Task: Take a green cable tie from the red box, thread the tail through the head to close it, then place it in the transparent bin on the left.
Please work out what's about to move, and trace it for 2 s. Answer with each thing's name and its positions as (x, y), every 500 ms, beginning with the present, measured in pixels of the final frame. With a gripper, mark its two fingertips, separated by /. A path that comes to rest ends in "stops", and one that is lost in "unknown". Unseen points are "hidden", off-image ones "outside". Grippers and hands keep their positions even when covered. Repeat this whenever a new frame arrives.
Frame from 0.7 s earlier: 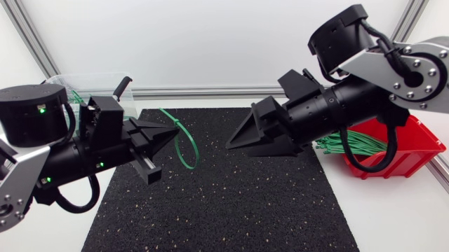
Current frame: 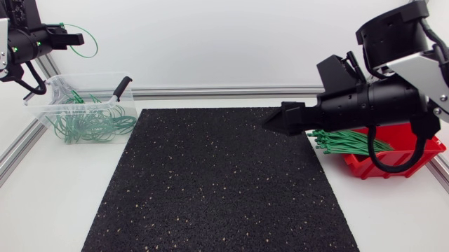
green cable tie loop: (80, 39) (86, 104) (83, 115) stops
robot's left gripper: (67, 33)/(68, 33) (74, 85)/(94, 85) (42, 87)/(79, 88) (49, 122)/(89, 123) (56, 146)/(96, 148)
robot's right gripper: (258, 126)/(285, 124) (311, 119)/(342, 113) (372, 116)/(416, 108) (375, 146)/(423, 138) (361, 148)/(406, 143)

